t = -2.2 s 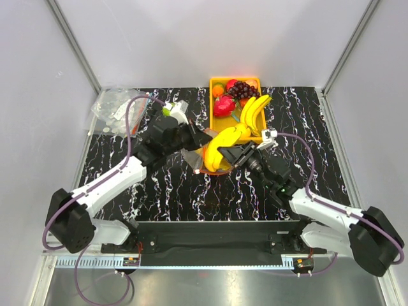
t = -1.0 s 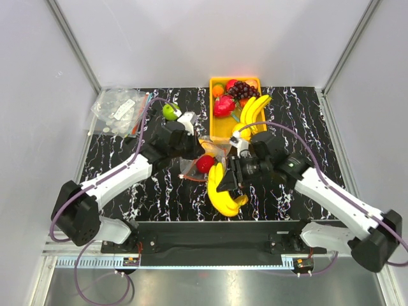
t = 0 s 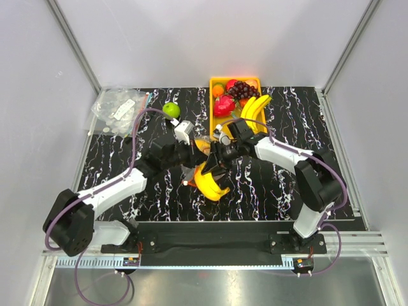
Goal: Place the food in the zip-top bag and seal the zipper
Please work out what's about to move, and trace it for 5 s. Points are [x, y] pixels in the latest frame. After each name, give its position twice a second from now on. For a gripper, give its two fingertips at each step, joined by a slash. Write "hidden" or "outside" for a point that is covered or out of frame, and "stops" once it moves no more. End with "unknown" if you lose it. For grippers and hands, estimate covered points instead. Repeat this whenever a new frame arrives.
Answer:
yellow banana bunch: [208, 184] [208, 189] [208, 190] [208, 191] [206, 193] [204, 194] [204, 196] [205, 197] [204, 197] [204, 197] [202, 193]
yellow-orange mango: [203, 147] [204, 146] [205, 146] [206, 147] [207, 147] [207, 147] [208, 147] [209, 149] [210, 149] [210, 150] [212, 152]
robot's left gripper: [209, 157]/[209, 157] [212, 164]/[212, 164] [212, 165]/[212, 165] [211, 167]/[211, 167] [211, 166]/[211, 166] [210, 168]/[210, 168] [210, 169]/[210, 169] [211, 171]/[211, 171] stops
robot's right gripper: [202, 173]/[207, 176] [207, 173]/[218, 177] [225, 190]/[238, 191] [221, 191]/[234, 190] [218, 192]/[231, 188] [215, 196]/[226, 191] [213, 201]/[224, 193] [207, 204]/[216, 191] [208, 208]/[213, 192] [209, 214]/[212, 203] [210, 210]/[211, 201]

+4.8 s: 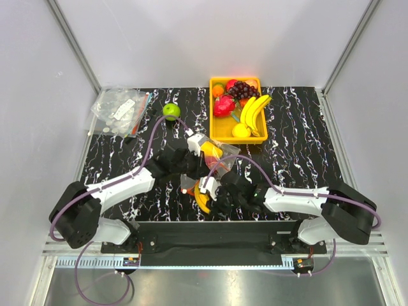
yellow banana bunch: [204, 197] [199, 189] [197, 181] [205, 179] [207, 179] [204, 178] [202, 178] [198, 177] [198, 176] [199, 173] [200, 170]
red apple: [211, 161] [206, 166] [203, 170] hidden hidden [209, 169] [208, 170] [206, 171] [206, 170] [211, 170] [216, 169]
yellow-orange mango: [211, 150] [213, 153] [214, 155] [210, 156] [211, 160] [211, 162] [211, 162] [210, 162] [210, 161] [219, 159] [229, 158]
robot's left gripper: [212, 173]/[212, 173] [211, 171]/[211, 171] [208, 162]/[208, 162] [210, 161]/[210, 161] [211, 153]/[211, 153] [210, 152]/[210, 152] [209, 151]/[209, 151] [208, 151]/[208, 151] [208, 147]/[208, 147] stops
robot's right gripper: [210, 213]/[212, 203] [207, 202]/[208, 194] [196, 187]/[199, 181] [196, 177]/[204, 174] [205, 165]/[214, 162] [218, 165]/[228, 164] [217, 179]/[229, 179] [207, 173]/[213, 174] [206, 175]/[212, 174] [211, 182]/[221, 180] [211, 181]/[213, 181]

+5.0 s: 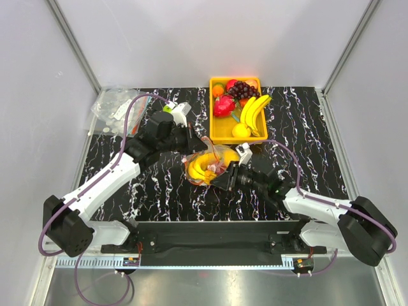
yellow banana bunch: [200, 170] [198, 171] [208, 178] [201, 178] [201, 177] [201, 176] [201, 176] [199, 174] [179, 172] [146, 174] [149, 170]
clear bag with orange zipper: [210, 164] [207, 167] [210, 171] [206, 171] [206, 170] [205, 169] [206, 168] [203, 165] [184, 160] [151, 162] [152, 160]
red apple: [216, 169] [218, 178] hidden [208, 170] [208, 168] [208, 167] [209, 166] [208, 164] [190, 161] [153, 159] [154, 155]
yellow-orange mango: [229, 157] [232, 173] hidden [206, 165] [207, 164] [208, 163] [208, 162] [203, 162] [176, 163] [136, 169] [140, 162]
robot's left gripper: [207, 147]/[207, 147] [211, 150]/[211, 150] [212, 156]/[212, 156] [209, 155]/[209, 155] [208, 154]/[208, 154] [208, 153]/[208, 153] [207, 153]/[207, 153] [201, 153]/[201, 153] [170, 138]/[170, 138] [139, 144]/[139, 144] [140, 147]/[140, 147]
robot's right gripper: [211, 181]/[213, 181] [204, 170]/[206, 170] [208, 164]/[213, 164] [217, 162]/[225, 162] [222, 170]/[227, 171] [218, 171]/[222, 171] [218, 170]/[223, 171] [221, 165]/[221, 165] [209, 146]/[209, 146] [174, 143]/[174, 143] [175, 129]/[187, 129]

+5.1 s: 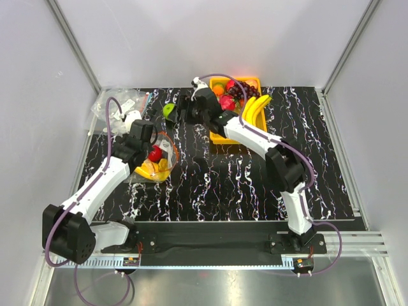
green apple: [171, 112] [171, 112] [171, 112] [171, 112] [171, 112] [171, 112] [171, 112] [171, 112] [172, 113] [174, 115] [188, 112]
robot's left gripper: [142, 145]/[142, 145] [146, 145]/[146, 145] [147, 145]/[148, 145] [142, 145]/[157, 142] [137, 112]/[160, 106] [151, 120]/[172, 119] [157, 113]/[177, 113] [156, 108]/[176, 109] [163, 110]/[181, 111] [166, 115]/[181, 115] [181, 108]/[194, 107]
robot's right gripper: [169, 117]/[185, 118] [166, 112]/[182, 116] [170, 109]/[184, 117] [172, 114]/[186, 120] [185, 103]/[201, 107] [203, 117]/[220, 118] [216, 125]/[234, 125] [222, 129]/[239, 128] [222, 132]/[240, 131] [222, 135]/[240, 134] [227, 152]/[244, 144]

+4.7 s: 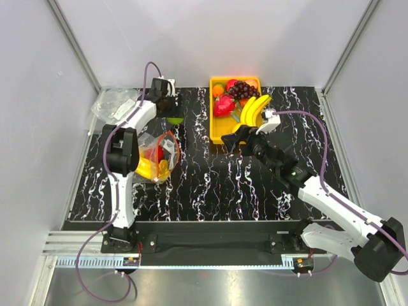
green apple: [175, 116] [192, 113] [199, 132] [207, 149] [209, 153] [209, 155] [208, 158] [204, 164] [198, 174] [188, 139] [182, 108]
robot's left gripper: [168, 116]/[183, 116] [185, 114]/[198, 112] [194, 131]/[205, 131] [203, 150]/[212, 150] [206, 154]/[214, 154] [207, 158]/[214, 158] [205, 159]/[213, 160] [196, 153]/[207, 153] [162, 143]/[180, 142] [141, 148]/[164, 146] [149, 96]/[171, 92]
robot's right gripper: [223, 137]/[241, 136] [227, 159]/[243, 147] [223, 166]/[236, 150] [217, 170]/[228, 148] [210, 172]/[222, 149] [210, 168]/[219, 149] [209, 170]/[218, 151] [208, 172]/[217, 154] [200, 171]/[206, 158] [182, 165]/[193, 147] [198, 132]/[214, 125]

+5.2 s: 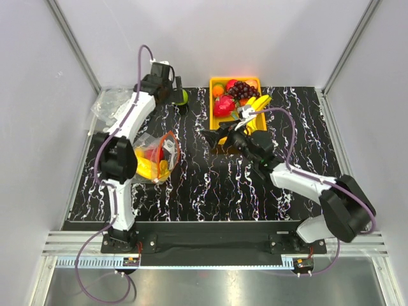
green apple: [180, 98] hidden hidden hidden hidden [182, 85] [185, 85] [189, 85] [193, 86] [197, 87] [200, 88]
robot's left gripper: [158, 103]/[179, 100] [166, 93]/[184, 93] [165, 85]/[182, 88] [165, 78]/[182, 84] [172, 88]/[187, 96] [166, 82]/[183, 88] [175, 85]/[185, 99] [171, 81]/[179, 94] [174, 83]/[184, 94] [183, 81]/[192, 96] [189, 82]/[196, 98]
robot's right gripper: [203, 130]/[219, 123] [211, 136]/[227, 128] [213, 139]/[229, 131] [215, 139]/[232, 131] [216, 141]/[232, 132] [216, 142]/[232, 133] [216, 141]/[232, 133] [217, 142]/[233, 133] [218, 143]/[233, 134] [219, 142]/[235, 133] [220, 140]/[236, 133]

